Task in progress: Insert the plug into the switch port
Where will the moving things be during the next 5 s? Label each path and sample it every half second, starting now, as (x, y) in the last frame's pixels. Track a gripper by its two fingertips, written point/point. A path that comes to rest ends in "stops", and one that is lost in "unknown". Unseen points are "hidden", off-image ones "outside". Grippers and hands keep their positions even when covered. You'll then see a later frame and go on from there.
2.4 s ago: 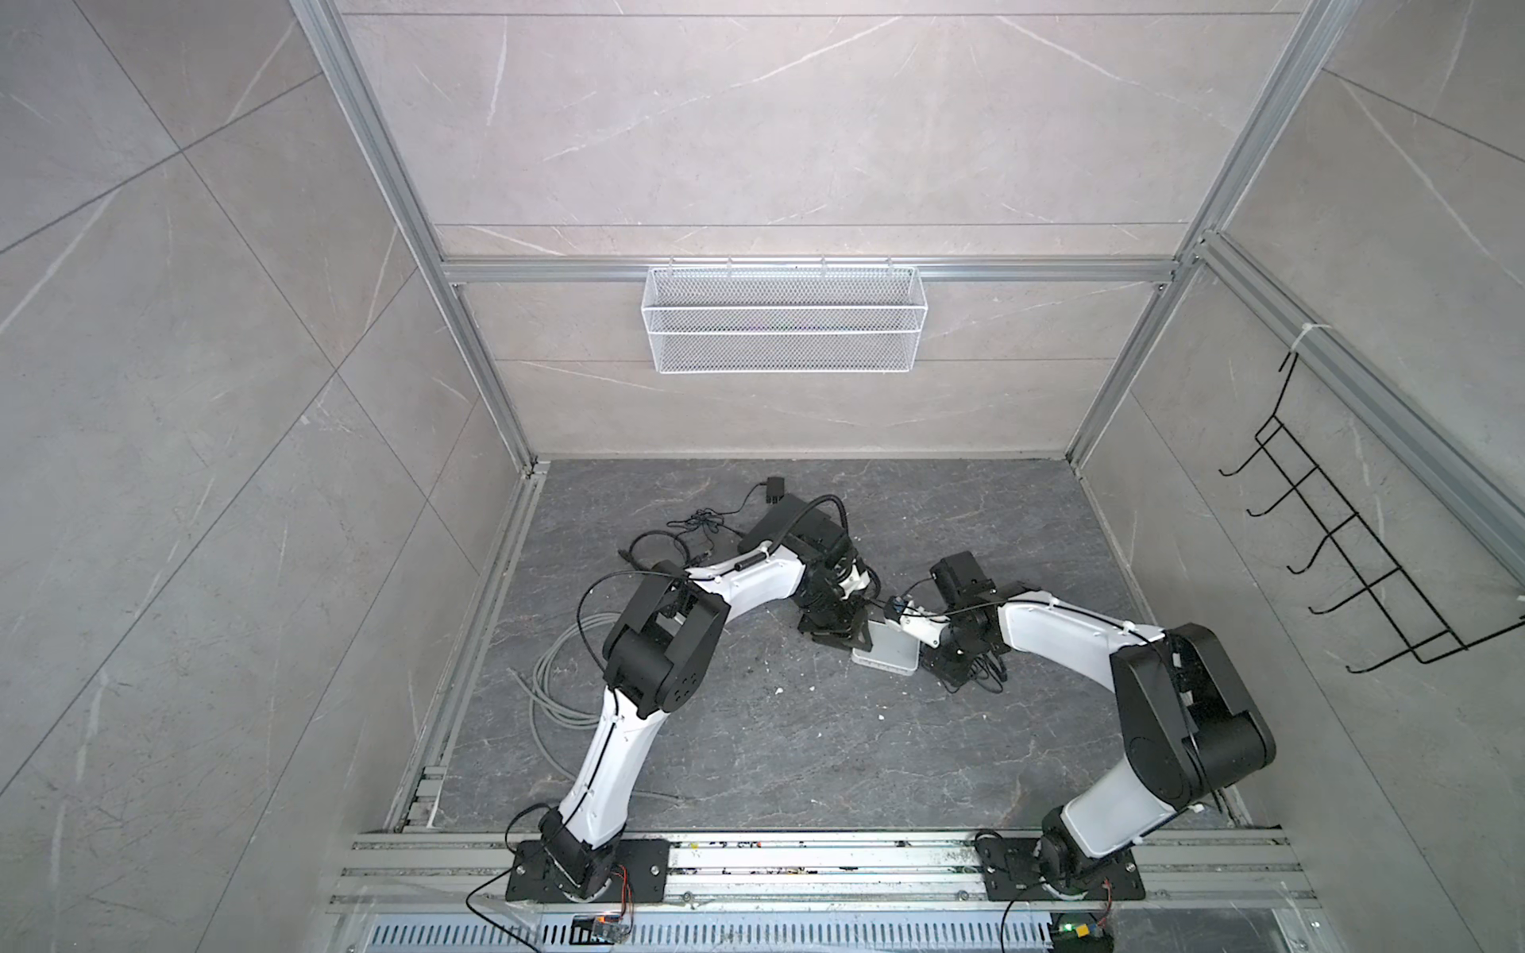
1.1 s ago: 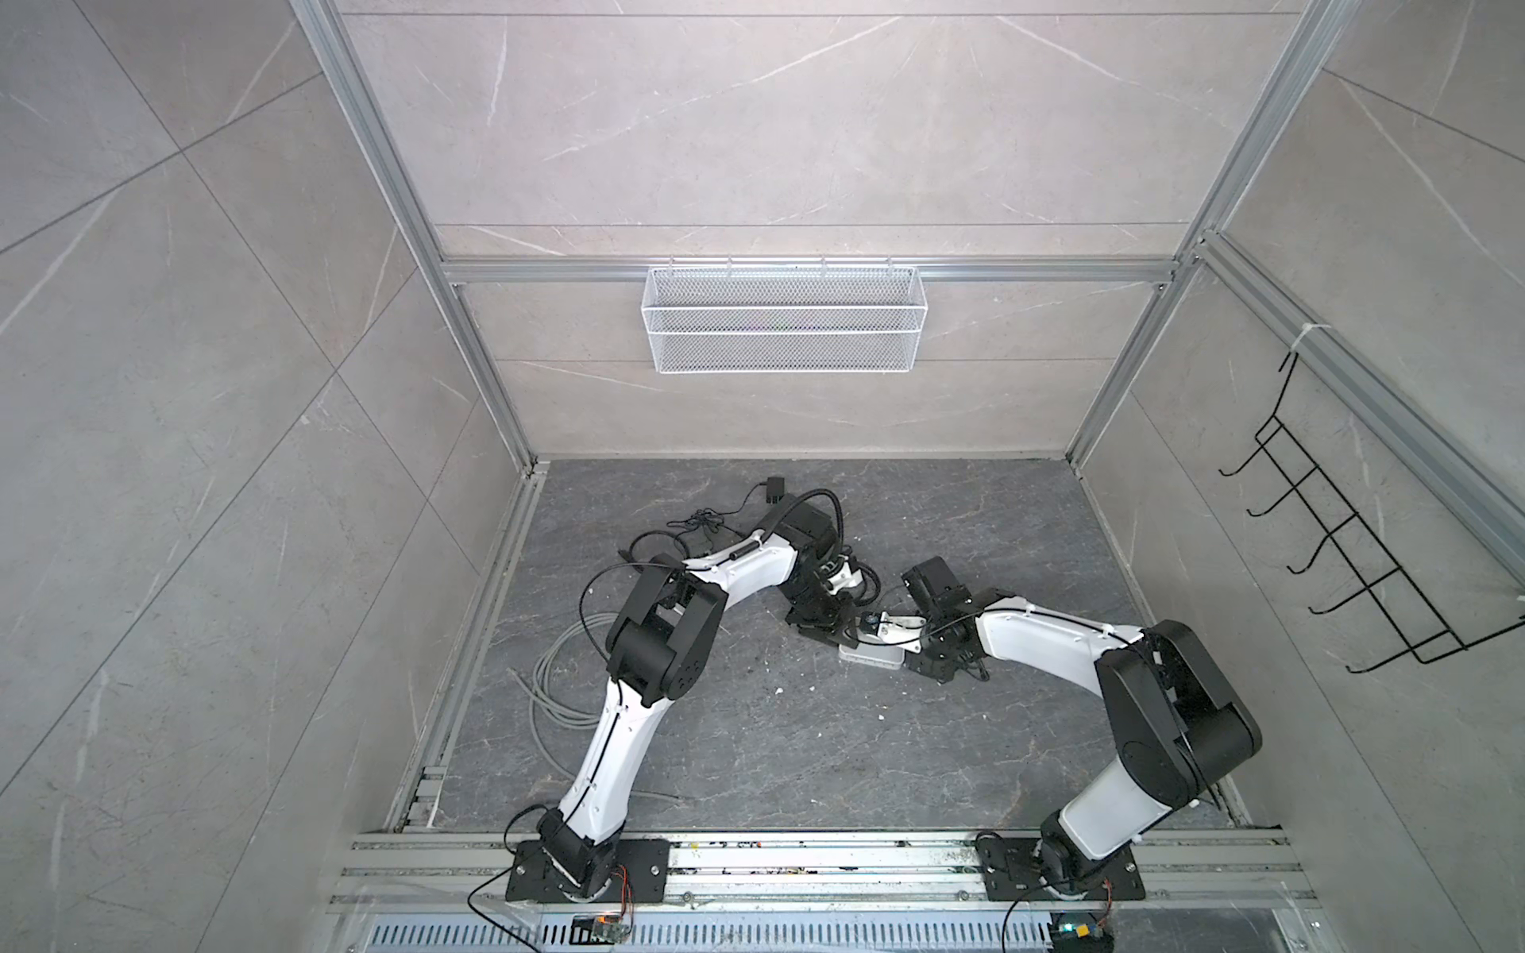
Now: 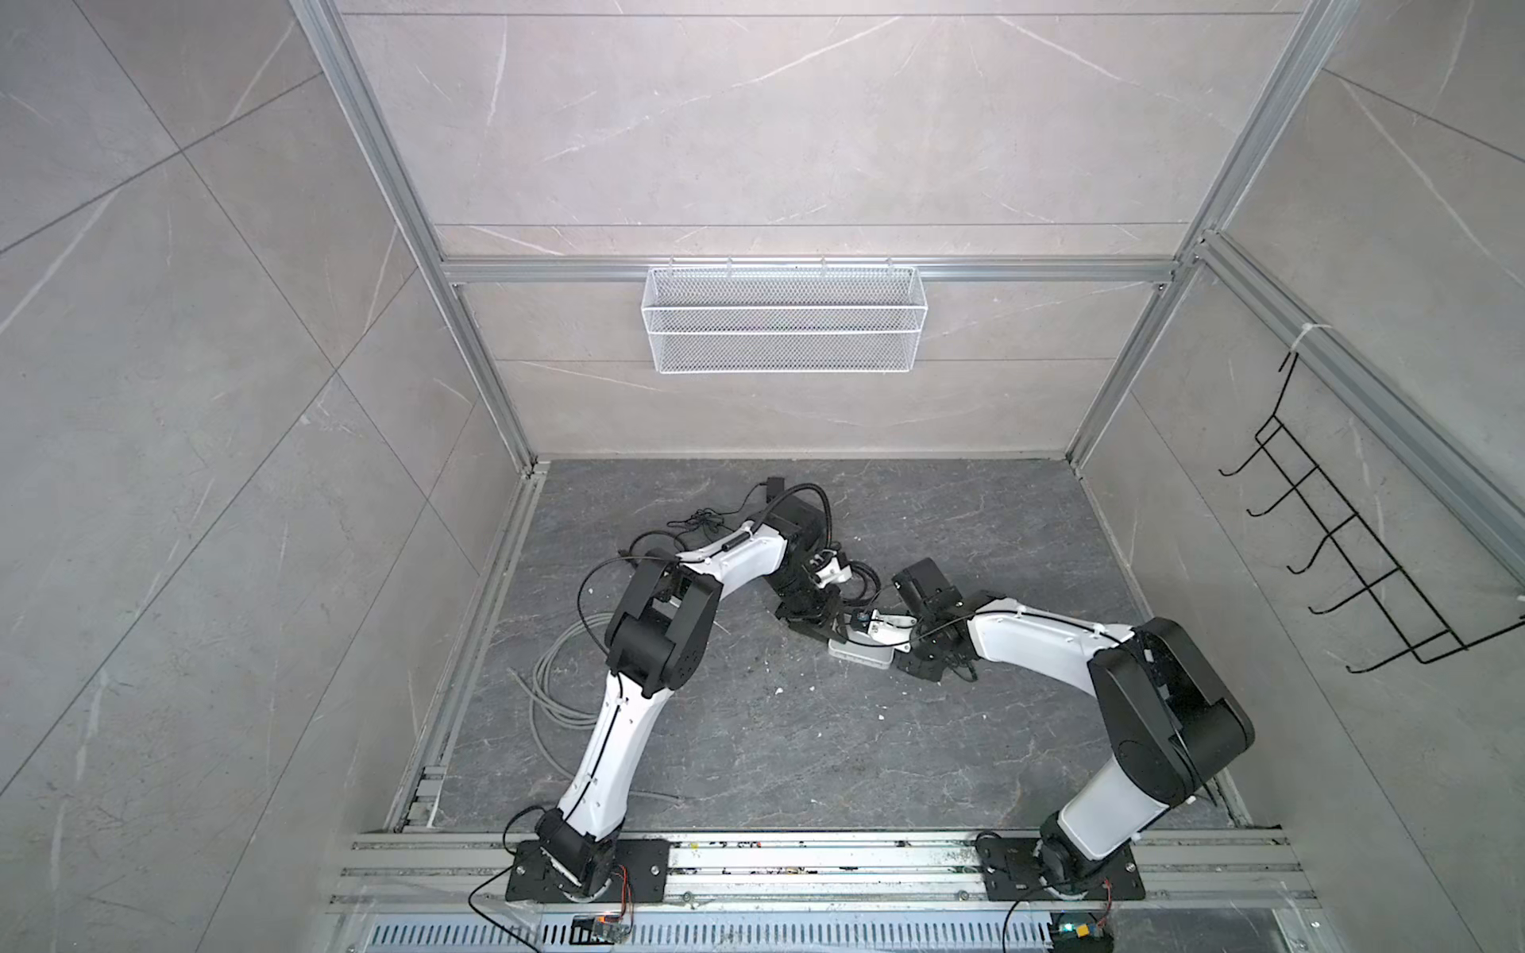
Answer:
grey ethernet cable with plug: (579, 698) (579, 698) (579, 698) (580, 697) (583, 695) (586, 693) (591, 689) (600, 675) (609, 666) stops
robot's left gripper: (834, 643)/(848, 644) (834, 643)/(848, 644) (831, 636)/(845, 636) (827, 613)/(843, 611) (739, 624)/(763, 619) (643, 661)/(672, 651) (645, 666)/(660, 661) (649, 608)/(658, 603) (646, 596)/(668, 588) (717, 683)/(740, 689) (723, 696)/(745, 703)
robot's right gripper: (904, 652)/(905, 649) (902, 651)/(903, 648) (889, 638)/(897, 619) (875, 623)/(889, 613) (868, 609)/(885, 605) (866, 606)/(883, 603) (867, 606)/(884, 603) (868, 611)/(884, 608) stops

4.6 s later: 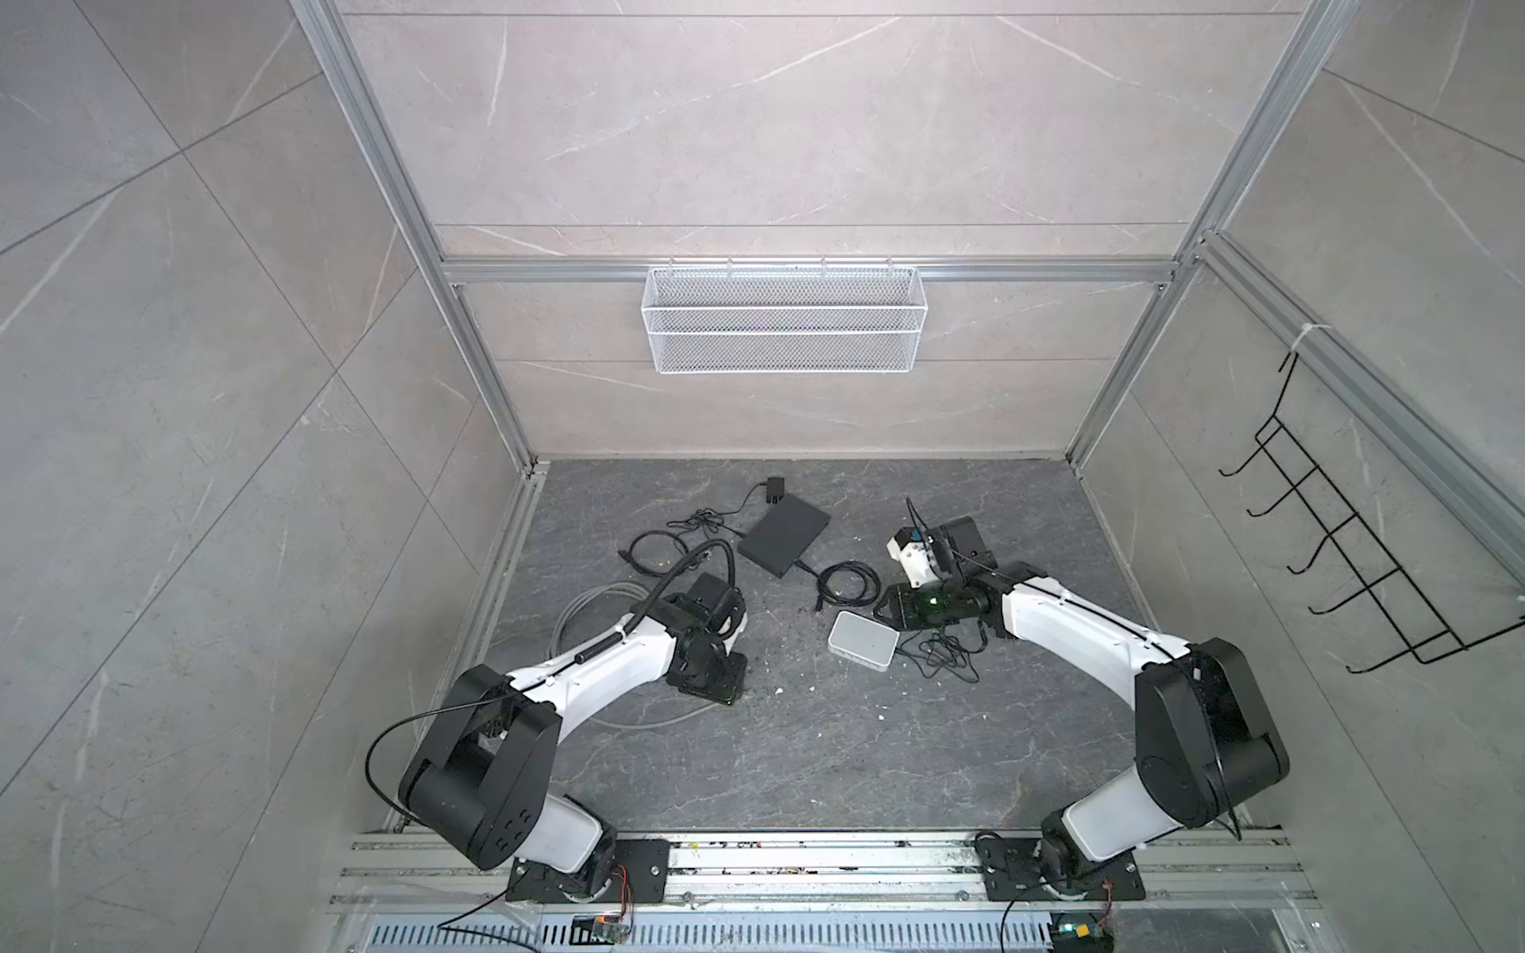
grey ethernet cable with plug: (617, 665) (622, 666) (625, 667) (626, 667) (630, 672) (648, 693) (658, 702) stops
robot's left gripper: (717, 688)/(740, 695) (725, 700)/(747, 707) (778, 675)/(782, 677) (765, 664)/(789, 676) (727, 696)/(752, 709) (761, 694)/(763, 695) (788, 677)/(805, 686) (772, 680)/(792, 690) (765, 659)/(784, 663) (779, 663)/(788, 665) (787, 659)/(788, 659)
robot's right gripper: (875, 613)/(892, 612) (877, 618)/(895, 617) (889, 616)/(906, 615) (899, 621)/(917, 621) (895, 618)/(913, 618) (883, 624)/(900, 624) (862, 665)/(877, 668) (857, 653)/(872, 656) (848, 646)/(863, 650) (837, 646)/(852, 649) (832, 648)/(848, 651)

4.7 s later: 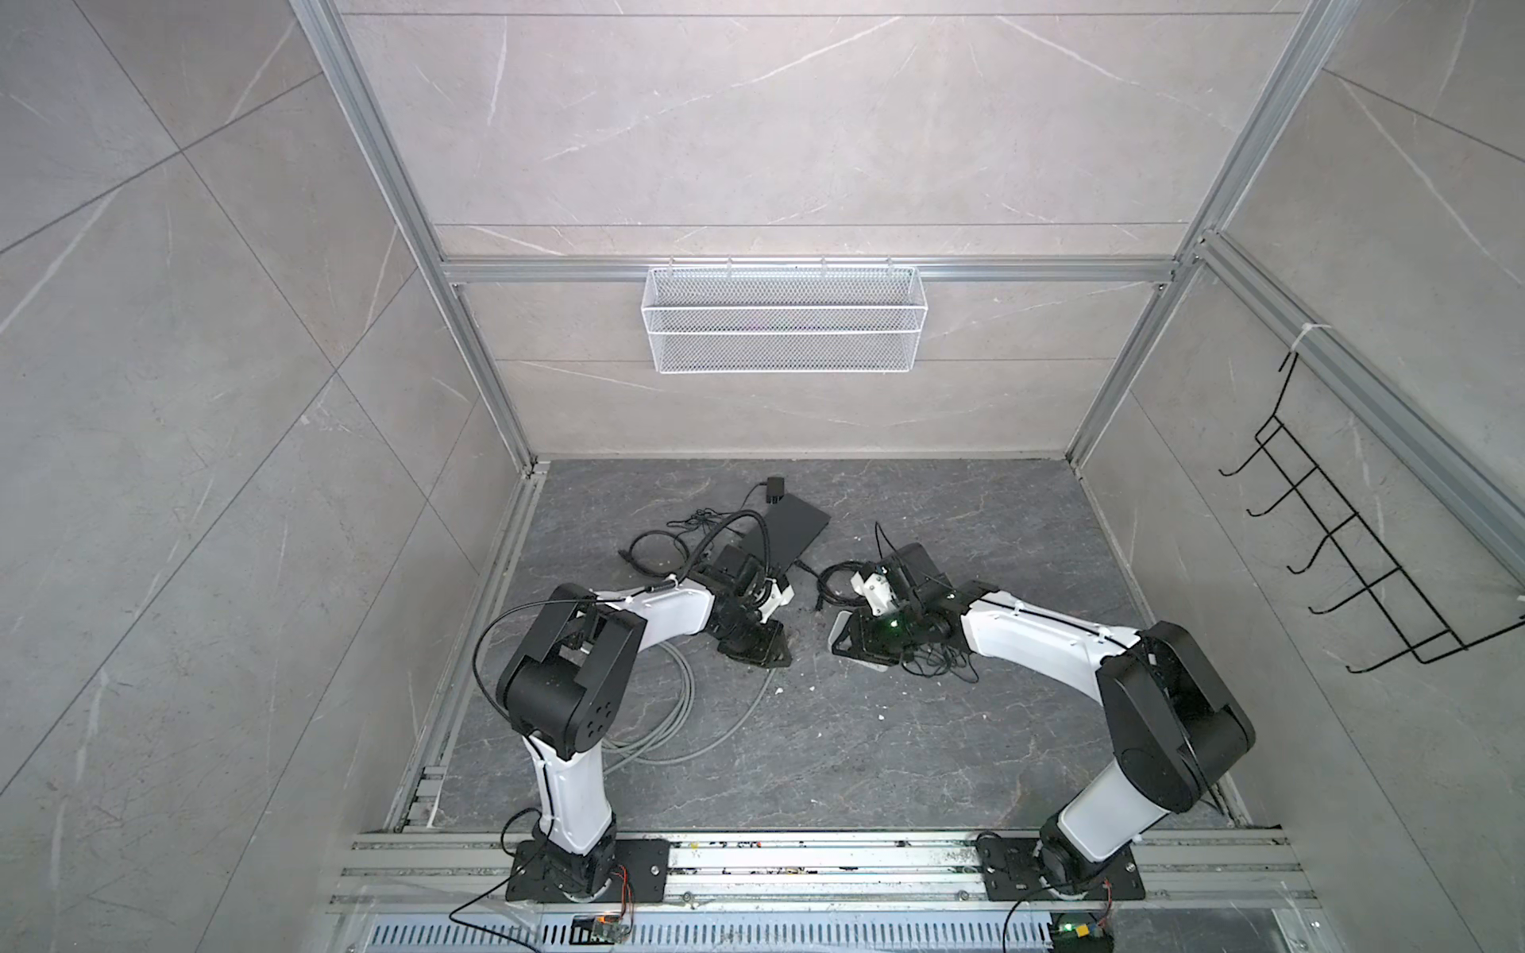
grey ethernet cable with plug: (667, 703) (672, 700) (677, 698) (678, 701) (680, 705) (682, 708) (682, 708) (685, 708) (699, 711) stops
robot's left gripper: (779, 662)/(789, 664) (793, 653)/(794, 653) (819, 657)/(820, 658) (817, 673)/(817, 673) (819, 679)/(820, 679) (820, 679)/(821, 679) (819, 681)/(820, 681) (813, 676)/(818, 678) (827, 674)/(838, 686) (844, 672)/(856, 686) (841, 688)/(854, 701)
robot's right gripper: (833, 649)/(848, 653) (832, 643)/(847, 646) (858, 627)/(871, 630) (843, 634)/(850, 635) (827, 652)/(834, 652) (827, 650)/(831, 650) (824, 650)/(828, 650) (833, 657)/(835, 658) (863, 670)/(866, 674) stops

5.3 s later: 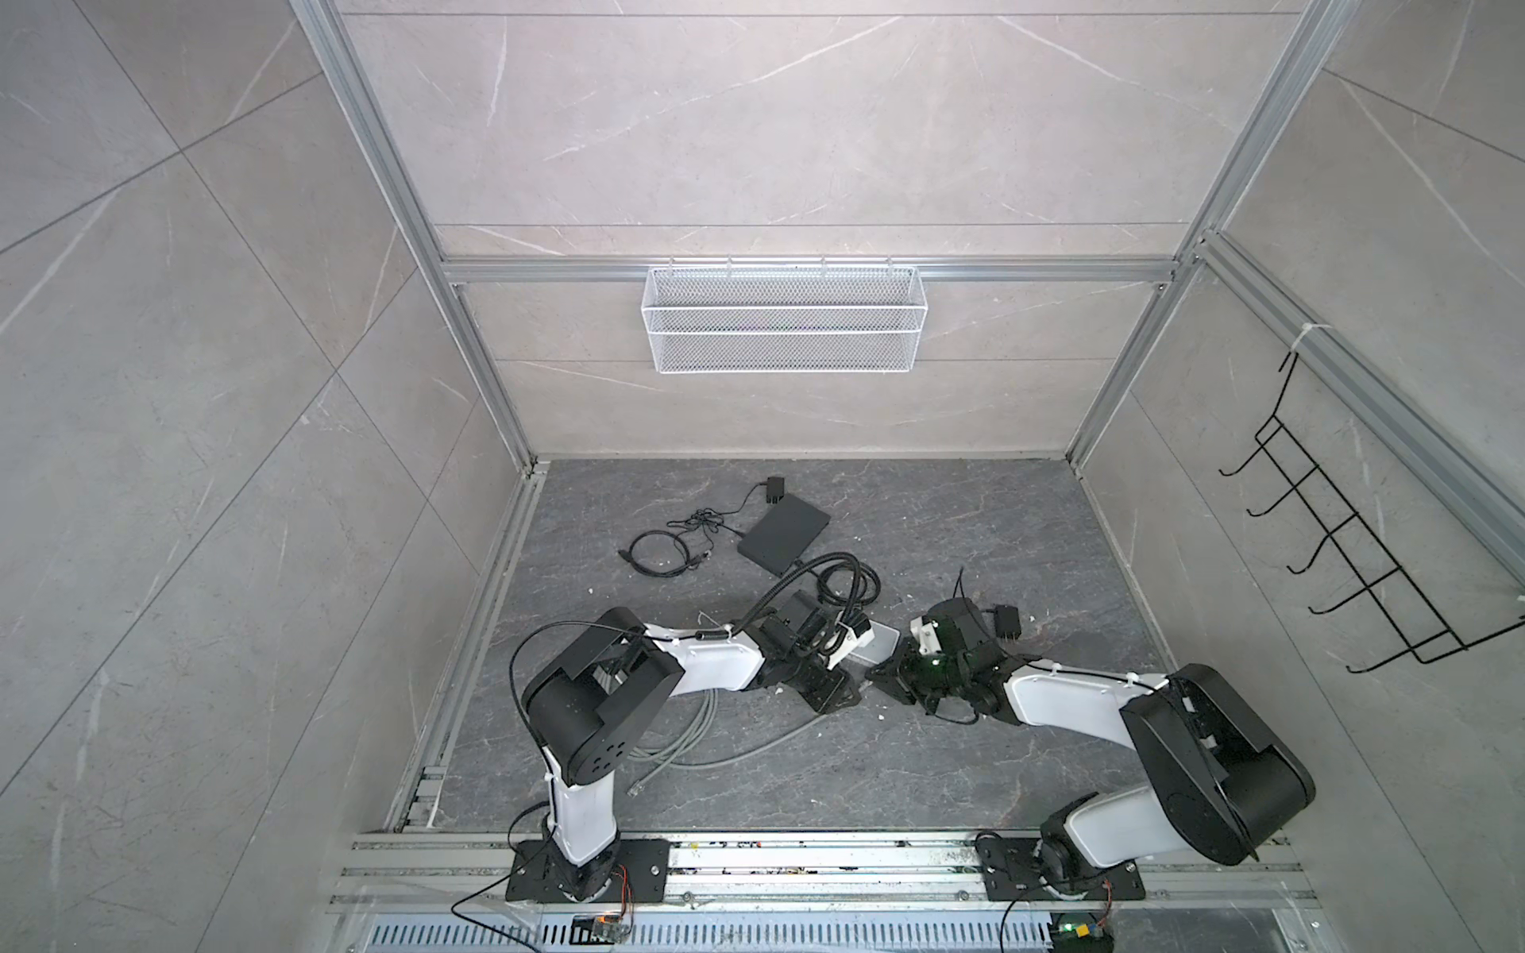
robot's right gripper: (868, 676)/(870, 679) (868, 673)/(871, 676) (887, 620)/(900, 626) (877, 632)/(893, 632) (863, 645)/(878, 648) (859, 673)/(871, 680) (860, 677)/(865, 681) (864, 687)/(866, 689) (863, 686)/(865, 688) (863, 684)/(866, 687) (881, 617)/(894, 622)

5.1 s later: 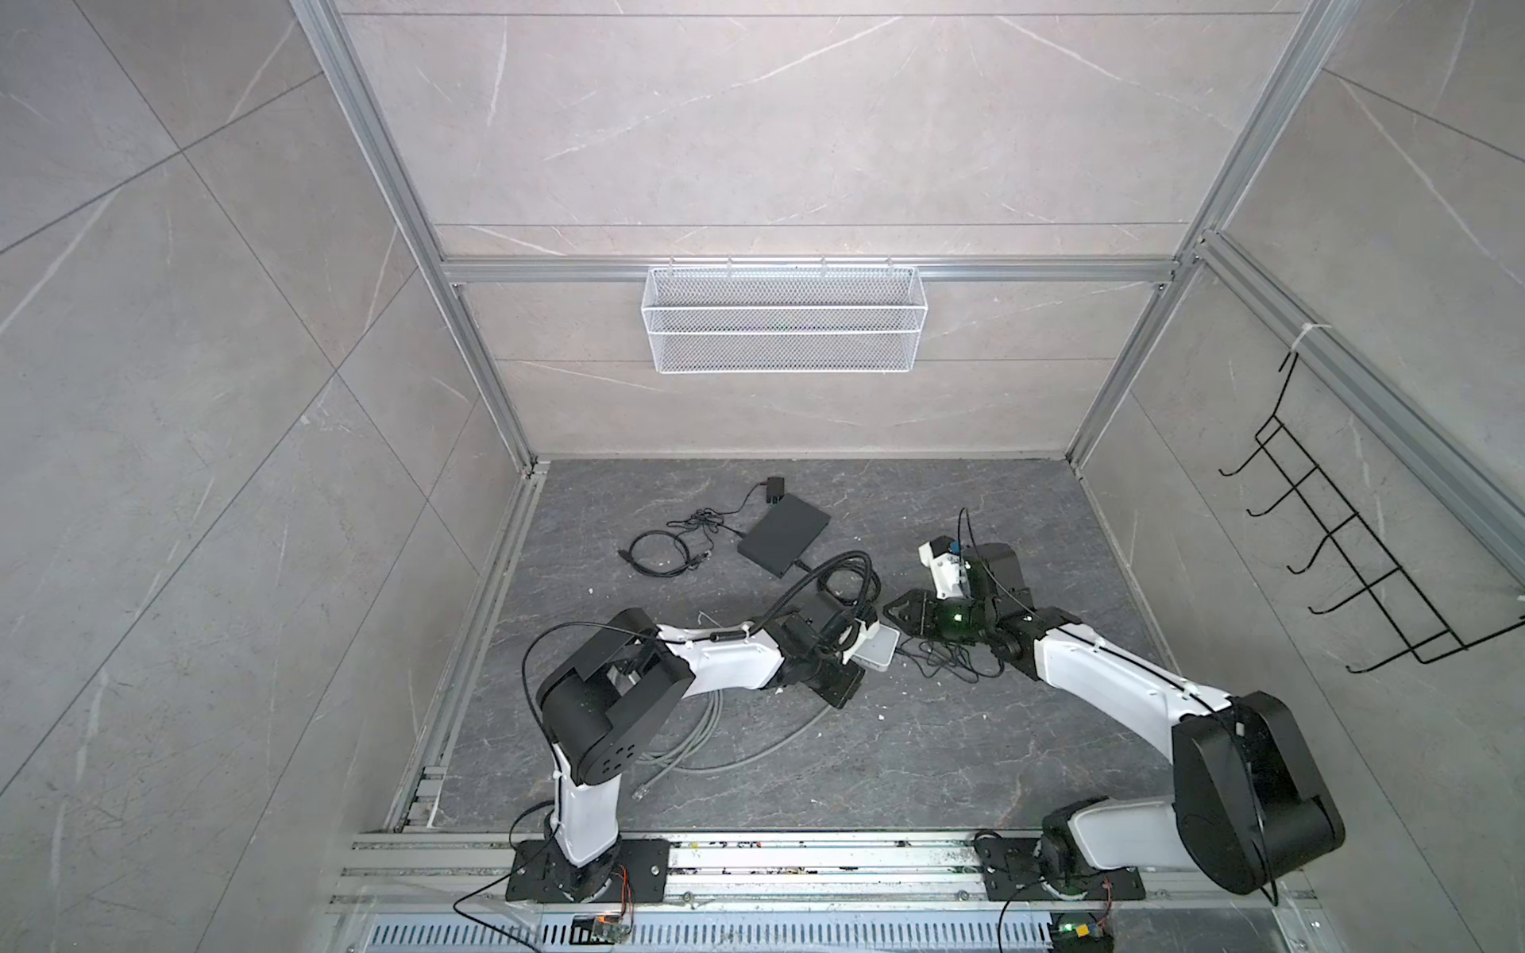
robot's right gripper: (884, 611)/(899, 614) (877, 622)/(894, 624) (867, 626)/(881, 627) (863, 626)/(876, 627) (860, 627)/(872, 628) (856, 629)/(867, 629) stops

